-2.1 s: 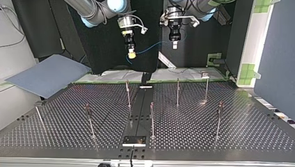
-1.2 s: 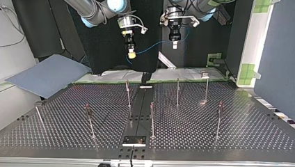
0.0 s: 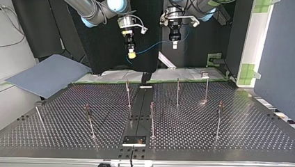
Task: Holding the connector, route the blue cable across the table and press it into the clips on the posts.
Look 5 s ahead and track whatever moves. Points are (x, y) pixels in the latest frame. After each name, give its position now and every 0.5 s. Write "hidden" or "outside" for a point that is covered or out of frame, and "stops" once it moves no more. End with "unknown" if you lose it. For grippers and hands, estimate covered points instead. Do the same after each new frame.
blue cable: (162, 42) (163, 40) (164, 39) (165, 37) (167, 37) (168, 36) (172, 39) (181, 47) (190, 55) (198, 59) (203, 65)
robot's left gripper: (174, 47) (174, 47) (174, 47) (173, 47) (179, 44) (180, 44) (182, 43) (189, 51) (199, 60) (209, 65) (213, 69)
robot's right gripper: (133, 55) (133, 55) (135, 53) (139, 48) (139, 48) (139, 48) (143, 52) (152, 61) (157, 66) (162, 71) (164, 79)

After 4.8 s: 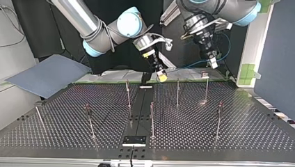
blue cable: (203, 61) (205, 69) (212, 77) (217, 88) (220, 95) (220, 100) (220, 103) (220, 103) (218, 107) stops
robot's left gripper: (214, 66) (214, 72) (224, 81) (230, 94) (237, 100) (231, 105) (237, 113) (239, 120) (238, 124) (242, 126) (242, 120)
robot's right gripper: (163, 76) (168, 83) (173, 90) (178, 97) (179, 101) (183, 102) (180, 104) (177, 107) (172, 109) stops

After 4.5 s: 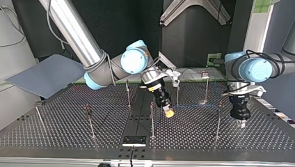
blue cable: (218, 106) (218, 105) (217, 104) (217, 103) (216, 103) (217, 103) (217, 103) (217, 103) (217, 104) (217, 103) (213, 100)
robot's left gripper: (242, 126) (242, 120) (236, 103) (230, 97) (221, 89) (206, 94) (200, 99) (200, 110) (200, 109) (202, 104) (202, 95)
robot's right gripper: (170, 110) (170, 110) (170, 111) (169, 111) (168, 112) (169, 111) (168, 112) (168, 112) (168, 111) (169, 108) (164, 99)

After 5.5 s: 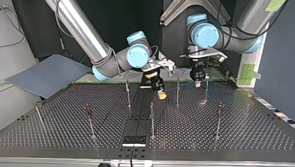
blue cable: (207, 89) (206, 88) (205, 88) (205, 88) (203, 91) (202, 95) (201, 99) (201, 99) (200, 98) (199, 95) (198, 93)
robot's left gripper: (197, 85) (193, 72) (189, 74) (189, 78) (189, 85) (190, 89) (189, 95) (192, 96) (191, 90) (187, 78) (182, 73)
robot's right gripper: (163, 93) (159, 82) (156, 81) (156, 81) (154, 83) (149, 87) (146, 90) (144, 91) (144, 91) (142, 88) (142, 88)

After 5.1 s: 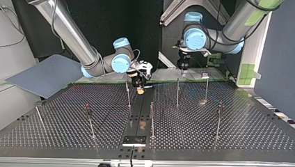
blue cable: (198, 92) (198, 92) (197, 92) (196, 92) (196, 92) (196, 93) (196, 93) (195, 93) (194, 94) (193, 94) (192, 94)
robot's left gripper: (181, 73) (170, 77) (164, 83) (165, 82) (162, 86) (163, 91) (164, 91) (164, 91) (167, 90) (168, 93) (168, 100)
robot's right gripper: (142, 88) (141, 89) (141, 89) (140, 90) (139, 90) (139, 90) (139, 90) (138, 92) (134, 97) (129, 98) (124, 96)

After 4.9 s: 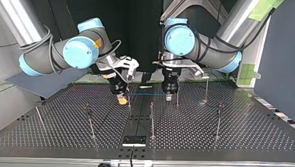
blue cable: (192, 94) (191, 93) (189, 92) (188, 95) (185, 103) (181, 112) (179, 113) (179, 110) (179, 97) (179, 88) (179, 85)
robot's left gripper: (168, 99) (167, 103) (163, 103) (165, 109) (172, 120) (171, 126) (173, 125) (174, 119) (165, 108) (162, 92) (157, 93)
robot's right gripper: (125, 97) (121, 98) (124, 99) (121, 105) (119, 106) (114, 109) (109, 115) stops

